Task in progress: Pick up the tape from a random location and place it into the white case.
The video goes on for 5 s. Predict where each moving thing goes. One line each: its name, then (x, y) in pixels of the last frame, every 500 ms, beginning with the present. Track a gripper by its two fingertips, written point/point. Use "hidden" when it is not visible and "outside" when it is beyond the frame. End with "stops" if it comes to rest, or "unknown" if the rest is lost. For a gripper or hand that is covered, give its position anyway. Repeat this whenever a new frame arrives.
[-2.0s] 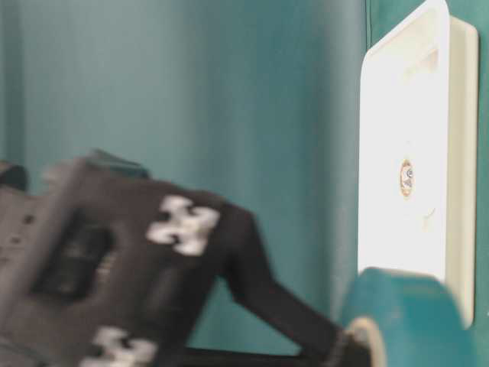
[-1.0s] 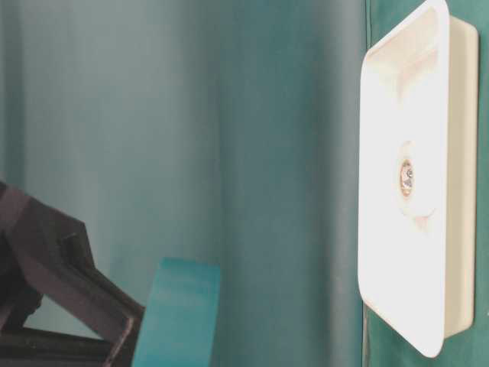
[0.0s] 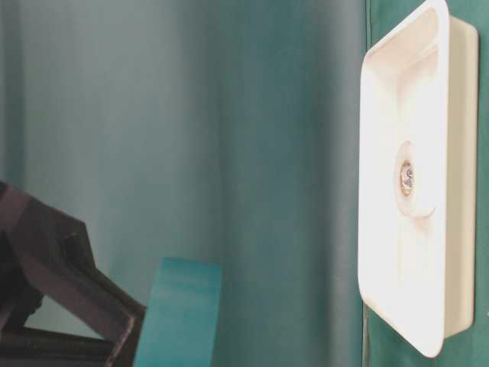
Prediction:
teal tape roll: (176, 330) (188, 325) (207, 304) (216, 268) (229, 211) (243, 124) (251, 89) (256, 90) (261, 92) (293, 93) (357, 94)
right gripper: (169, 348)/(166, 339) (185, 339)/(181, 330) (208, 302)/(206, 296) (218, 265)/(217, 260) (230, 209)/(229, 205) (244, 123)/(242, 120) (252, 89)/(250, 86) (257, 90)/(255, 87) (261, 92)/(260, 89) (293, 93)/(292, 90) (358, 94)/(357, 91)

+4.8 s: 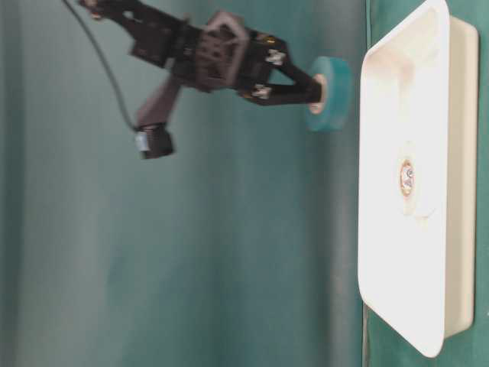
teal tape roll: (329, 94) (391, 93) (400, 95) (414, 94) stops
right gripper: (329, 93)/(328, 90) (394, 94)/(392, 91) (403, 95)/(402, 91) (408, 94)/(407, 92) (409, 91)/(407, 89) (350, 91)/(349, 88) (292, 91)/(291, 88) (234, 91)/(234, 87) outside outside outside

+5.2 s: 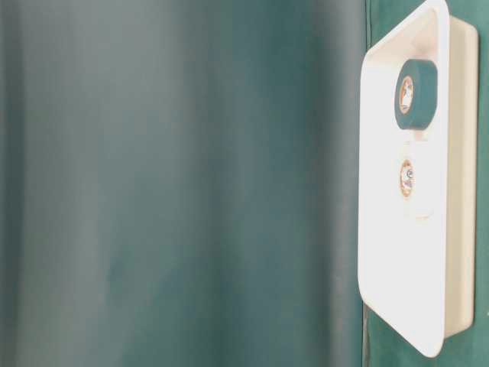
left gripper: outside outside outside outside outside (208, 365)/(200, 362) (213, 209)/(208, 180) (247, 63)/(225, 48) (366, 43)/(346, 34) (426, 49)/(405, 45) (469, 61)/(443, 61)

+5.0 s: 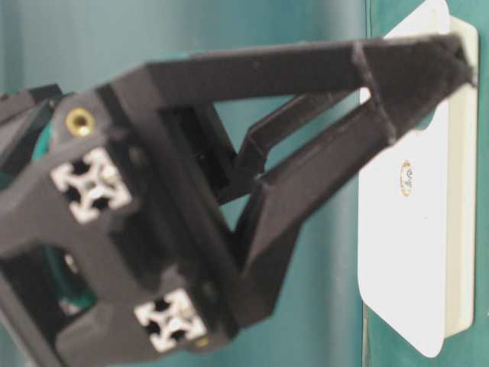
red tape roll: hidden hidden hidden hidden hidden hidden hidden hidden hidden (487, 84) (364, 95)

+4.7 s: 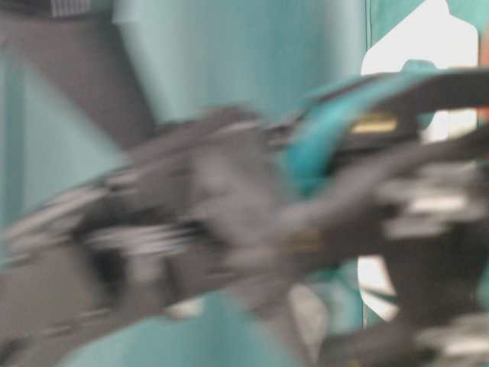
red tape roll: (487, 84) (269, 103) (71, 154) (89, 180) (95, 185) (137, 220) (178, 255) (215, 264) (251, 266) (293, 267) (363, 262)
left gripper: outside (251, 106)/(233, 103) (66, 165)/(69, 155) (90, 196)/(85, 183) (96, 199)/(92, 188) (140, 221)/(137, 215) (184, 243)/(181, 243) (224, 249)/(220, 250) (261, 250)/(257, 251) (306, 251)/(301, 251) (382, 248)/(376, 248)

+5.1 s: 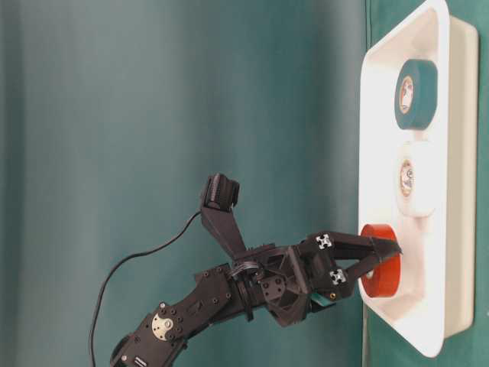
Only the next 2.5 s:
red tape roll: (380, 261) (381, 260) (414, 256) stops
left gripper: (400, 248)/(394, 247) (401, 247)/(394, 246) (407, 241)/(395, 252) (328, 243)/(324, 245) (279, 245)/(273, 242) (275, 240)/(267, 235)

